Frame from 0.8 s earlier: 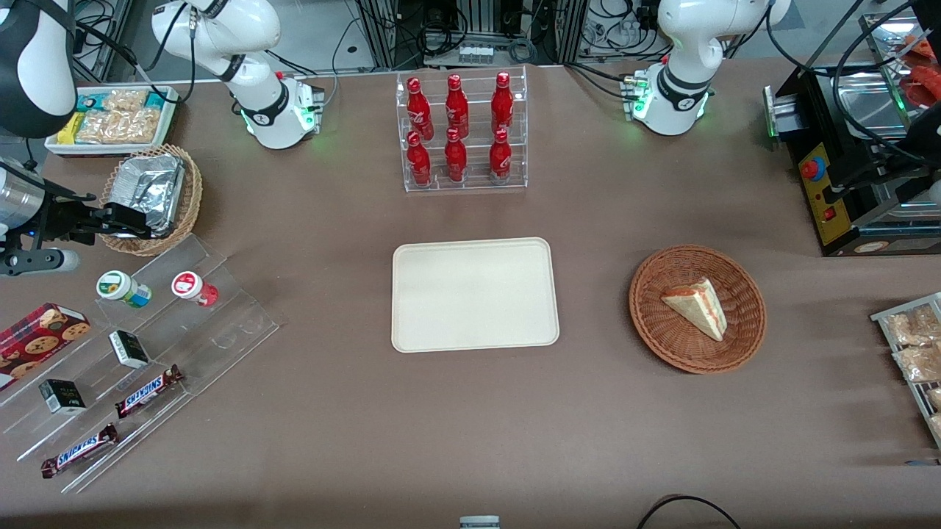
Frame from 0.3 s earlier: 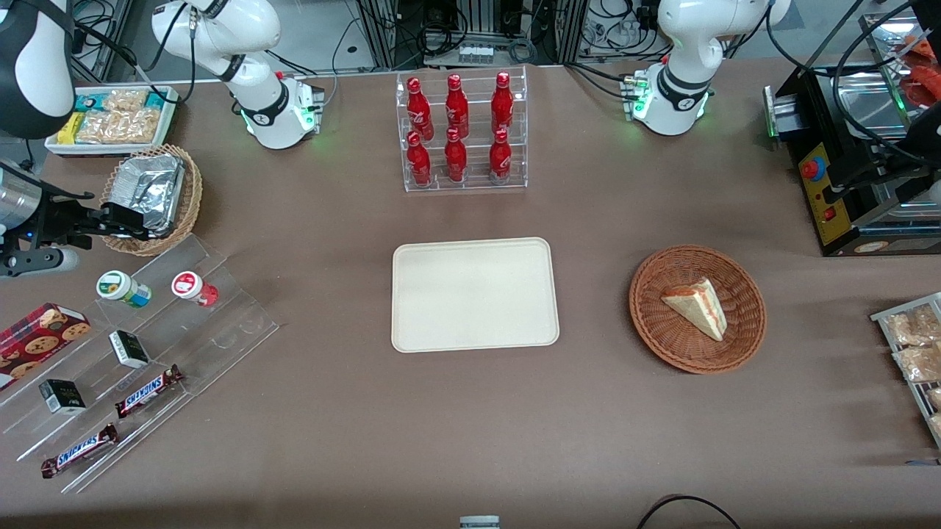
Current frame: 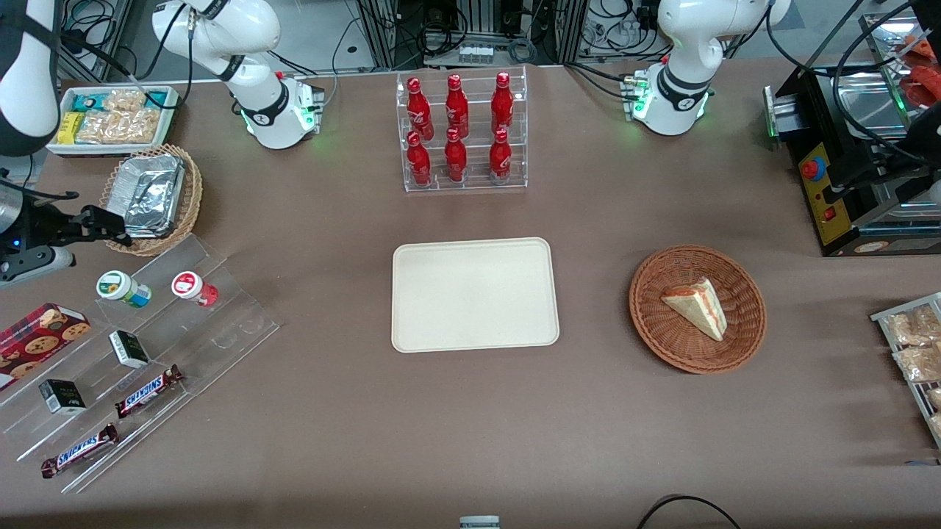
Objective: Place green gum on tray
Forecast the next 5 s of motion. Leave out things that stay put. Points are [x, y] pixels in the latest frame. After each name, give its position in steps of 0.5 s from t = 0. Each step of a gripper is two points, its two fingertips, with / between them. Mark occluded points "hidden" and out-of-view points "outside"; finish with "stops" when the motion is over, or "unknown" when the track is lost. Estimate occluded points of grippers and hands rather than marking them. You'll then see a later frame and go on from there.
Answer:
green-labelled gum bottle: [124, 289] [124, 289] [124, 289] [124, 289] [124, 289] [119, 290] [131, 293] [210, 294] [316, 290] hidden hidden
black robot gripper: [124, 222]/[129, 241] [107, 236]/[116, 256] [120, 253]/[128, 272] [126, 259]/[133, 277] [127, 265]/[128, 285] [123, 267]/[120, 290] [135, 269]/[131, 293] [217, 271]/[213, 296] [333, 269]/[327, 294] [433, 269]/[425, 295] [475, 267]/[467, 292]

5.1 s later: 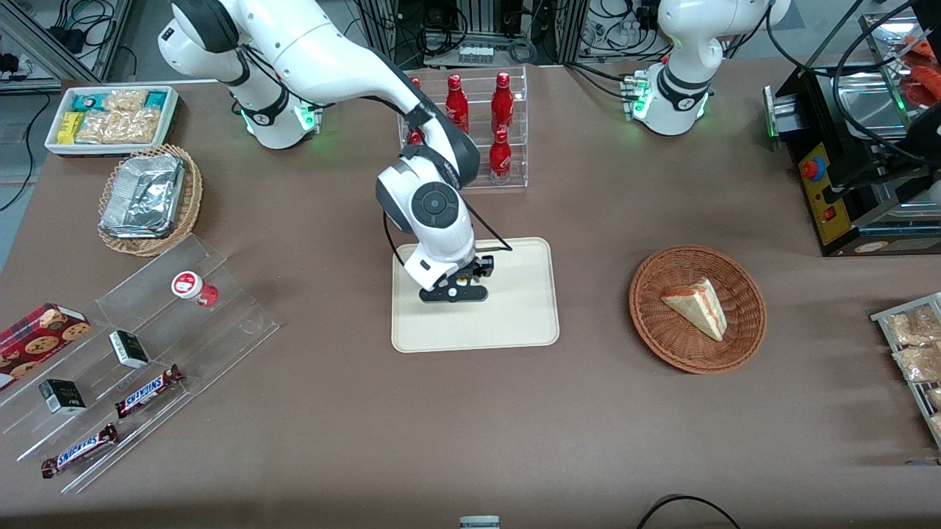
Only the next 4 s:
black robot gripper: [488, 266]/[479, 291] [494, 273]/[484, 295] [496, 275]/[485, 297] [501, 273]/[489, 298] [497, 267]/[490, 296] [469, 247]/[463, 283] [402, 258]/[392, 300] [315, 274]/[286, 319] [237, 282]/[181, 328]

